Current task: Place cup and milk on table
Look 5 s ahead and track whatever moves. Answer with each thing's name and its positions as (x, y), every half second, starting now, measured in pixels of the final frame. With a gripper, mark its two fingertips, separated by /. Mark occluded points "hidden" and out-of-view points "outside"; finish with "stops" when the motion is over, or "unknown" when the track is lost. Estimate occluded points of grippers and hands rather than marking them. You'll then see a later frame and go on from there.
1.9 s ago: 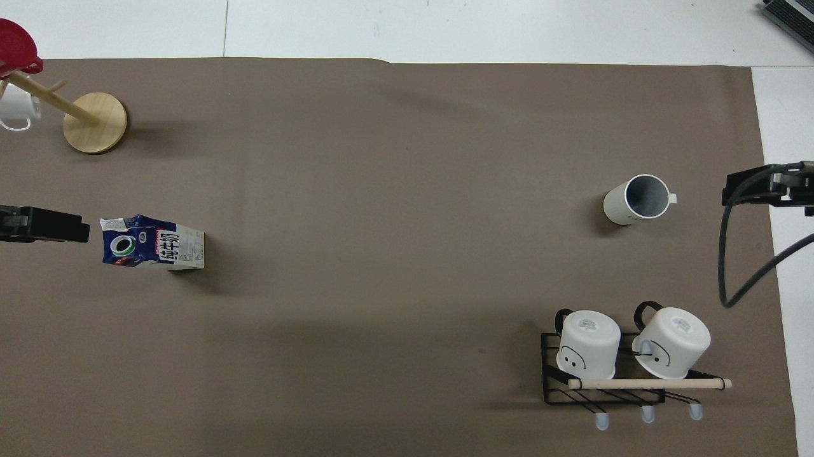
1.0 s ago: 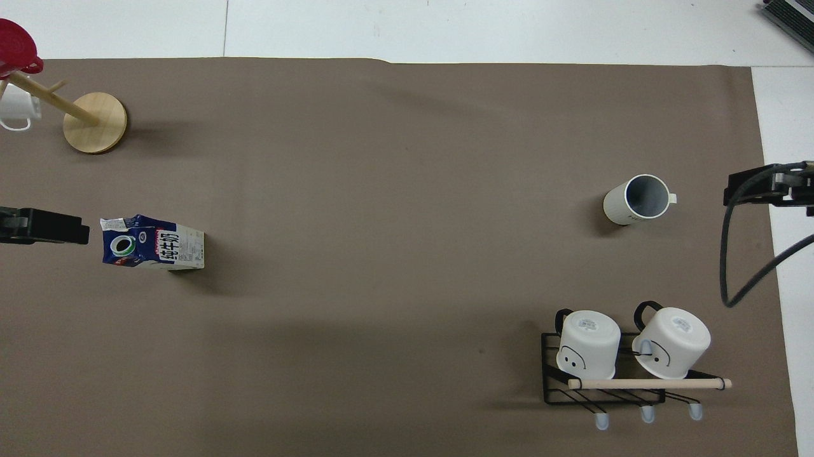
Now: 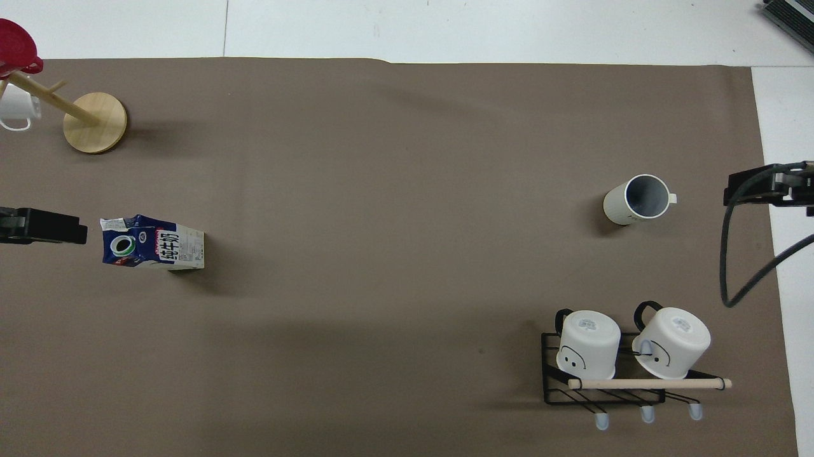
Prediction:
robot's right gripper: (810, 206)/(732, 197) (810, 206)/(732, 197) (810, 206)/(731, 197) (810, 206)/(731, 196) (810, 204)/(732, 195) (779, 176)/(708, 167) (740, 157)/(676, 149) (697, 168)/(641, 161) (659, 187)/(611, 182) (645, 194)/(609, 190) (625, 192)/(623, 191)

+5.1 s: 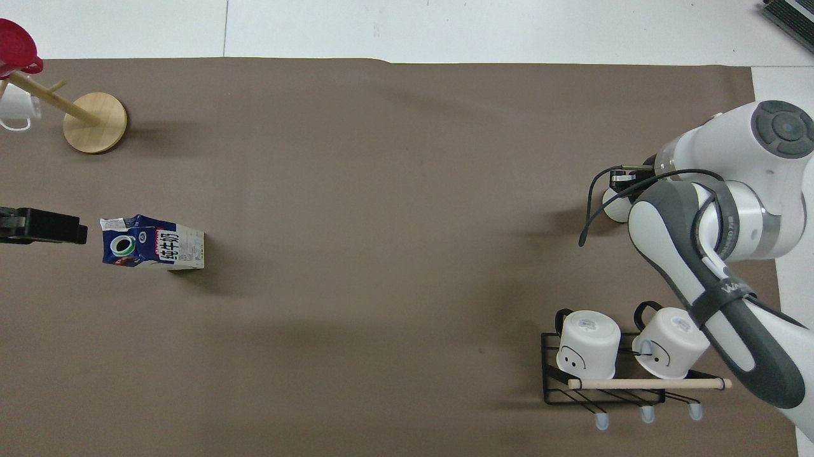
white cup with grey interior: (636, 198) (630, 197) (578, 207) hidden hidden hidden hidden (424, 254) stops
blue and white milk carton: (153, 244) (153, 244) (153, 244) (153, 244) (153, 244) (153, 244) (153, 244) (152, 243) (162, 234) (224, 226) (295, 244)
robot's left gripper: (77, 233)/(1, 233) (76, 233)/(1, 233) (82, 244)/(8, 244) (121, 259)/(56, 259) (151, 258)/(92, 258) (160, 247)/(104, 247) (160, 242)/(107, 241) (149, 239)/(115, 239) (146, 228)/(121, 228) (223, 219)/(198, 221) (297, 239)/(273, 242)
robot's right gripper: (625, 191)/(623, 191) (620, 193)/(618, 193) (570, 198)/(568, 198) (471, 217)/(469, 217) (430, 230)/(428, 230) (404, 248)/(402, 248) (409, 250)/(397, 248) (443, 235)/(393, 222) (562, 202)/(503, 182) (731, 190)/(663, 174) (780, 220)/(702, 204)

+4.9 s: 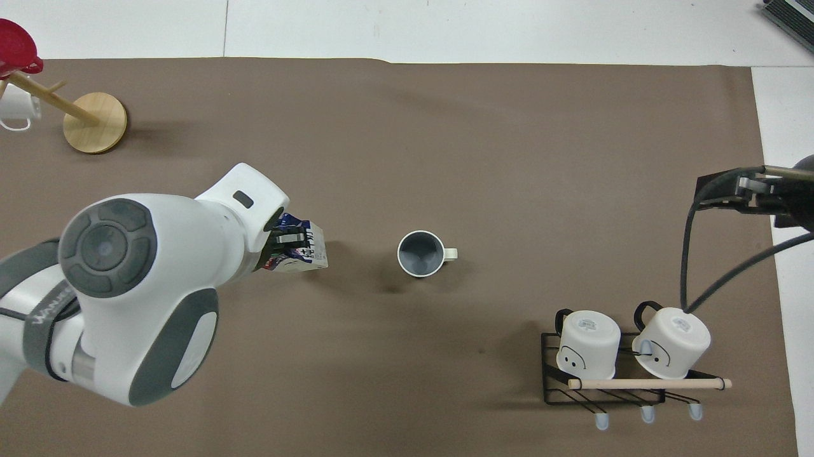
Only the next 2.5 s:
blue and white milk carton: (293, 244) (317, 250) (324, 251) stops
robot's left gripper: (291, 238)/(267, 241) (327, 246)/(304, 248) (336, 243)/(292, 248) (303, 237)/(241, 243) (186, 231)/(119, 231) (122, 242)/(50, 241)
robot's right gripper: (778, 217)/(700, 201) (789, 230)/(708, 217) (788, 229)/(707, 216) (789, 229)/(708, 216) (789, 229)/(708, 216) (779, 230)/(700, 217)

